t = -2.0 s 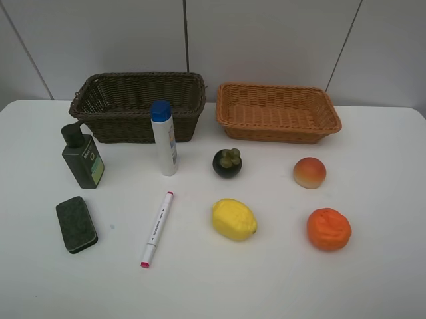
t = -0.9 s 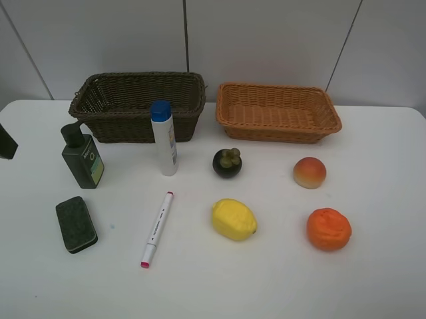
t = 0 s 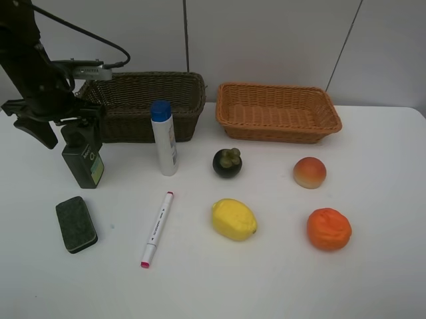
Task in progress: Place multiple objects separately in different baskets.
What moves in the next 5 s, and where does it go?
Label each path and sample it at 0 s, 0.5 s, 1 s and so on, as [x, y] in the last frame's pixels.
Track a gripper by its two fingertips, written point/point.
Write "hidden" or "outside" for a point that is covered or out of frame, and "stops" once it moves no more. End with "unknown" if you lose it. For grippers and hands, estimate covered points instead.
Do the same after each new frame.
dark green pump bottle: [83, 158] [83, 157] [89, 132] [94, 107] [110, 91] [149, 103] [150, 115] [150, 115] hidden hidden [150, 115]
white bottle with blue cap: [164, 138] [164, 138] [164, 138] [164, 138] [164, 138] [164, 138] [164, 138] [164, 138] [164, 138] [165, 125] [152, 84]
left gripper: [52, 148]/[98, 149] [69, 157]/[105, 158] [76, 132]/[106, 132] [84, 107]/[106, 106] [86, 85]/[109, 82] [81, 72]/[124, 66] [116, 76]/[162, 70] [140, 110]/[182, 112] [145, 132]/[181, 139] [152, 123]/[171, 130] [134, 77]/[155, 79]

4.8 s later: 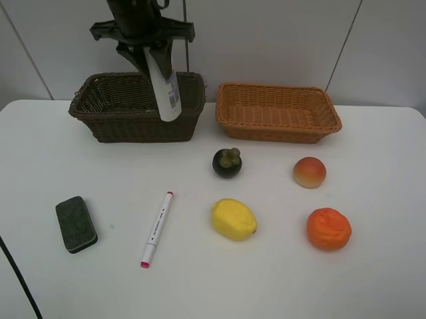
white bottle with blue cap: [163, 83] [128, 87] [117, 87] [127, 85] stops
white marker with pink ends: [157, 230] [157, 230] [157, 230] [157, 230] [157, 230] [157, 230] [157, 230] [153, 228] [157, 89] [148, 88] [142, 107]
left gripper: [149, 77]/[167, 80] [103, 76]/[128, 76] [67, 74]/[102, 71] [63, 80]/[104, 72] [94, 162]/[139, 166] [131, 216]/[172, 229] [140, 221]/[173, 234] [149, 221]/[163, 228] [153, 87]/[163, 90] [139, 66]/[152, 63] [109, 79]/[137, 72]

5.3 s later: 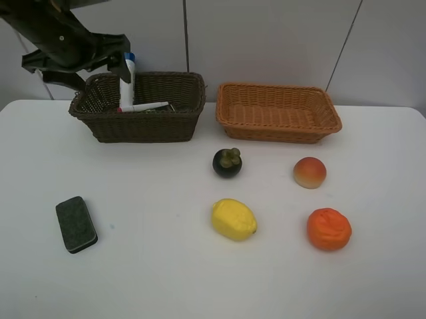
black and blue board eraser: [77, 225] [77, 225] [77, 225] [77, 225] [77, 225] [77, 225] [77, 225] [80, 225] [86, 213] [99, 133] [128, 67]
left gripper: [82, 91]/[128, 83] [20, 172]/[86, 163] [22, 217]/[87, 205] [46, 226]/[102, 213] [49, 226]/[102, 213] [51, 219]/[102, 206] [54, 219]/[104, 205] [62, 223]/[108, 209] [71, 208]/[103, 199] [84, 127]/[114, 119] [116, 56]/[137, 48]

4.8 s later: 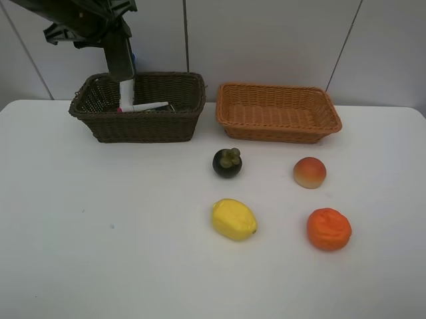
black and blue board eraser: [118, 54] [141, 84] [152, 94] [156, 98] stops
left gripper: [105, 47]/[130, 36] [130, 69]/[146, 64] [91, 65]/[128, 57] [28, 94]/[81, 89] [2, 121]/[12, 115] outside outside outside outside outside outside

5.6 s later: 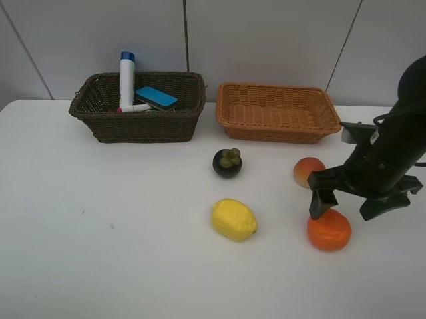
bumpy orange: [329, 229] [329, 229] [331, 229] [337, 223] [325, 176] [313, 128] [297, 109] [290, 113] stops
red-yellow peach: [310, 173] [310, 173] [310, 173] [310, 173] [310, 173] [310, 173] [310, 173] [310, 173] [310, 173] [310, 173] [316, 139]
right gripper: [313, 219]/[365, 220] [305, 223]/[354, 223] [307, 237]/[352, 234] [312, 233]/[358, 226] [305, 184]/[348, 178] [298, 132]/[337, 128] [294, 98]/[334, 99] [291, 147]/[334, 147] [289, 180]/[332, 177] [291, 186]/[327, 181] [298, 151]/[331, 145]

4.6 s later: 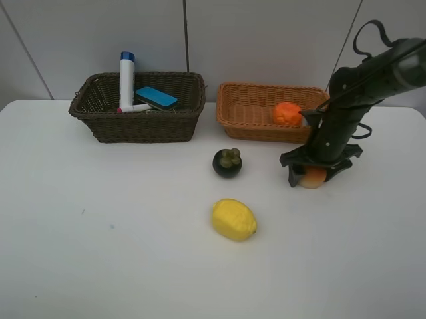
red-yellow peach: [311, 173] [318, 126] [316, 91] [314, 108] [313, 115] stops
dark mangosteen: [227, 163] [227, 163] [227, 163] [227, 163] [227, 163] [227, 163] [227, 163] [227, 163] [232, 152] [241, 89] [243, 112]
right gripper: [292, 187]/[326, 182] [301, 138]/[334, 131] [301, 102]/[329, 96] [299, 103]/[338, 101] [275, 117]/[319, 115] [234, 142]/[277, 135] [207, 162]/[247, 153] [210, 175]/[244, 165] [217, 163]/[247, 153] [230, 92]/[262, 85] [245, 103]/[280, 98]

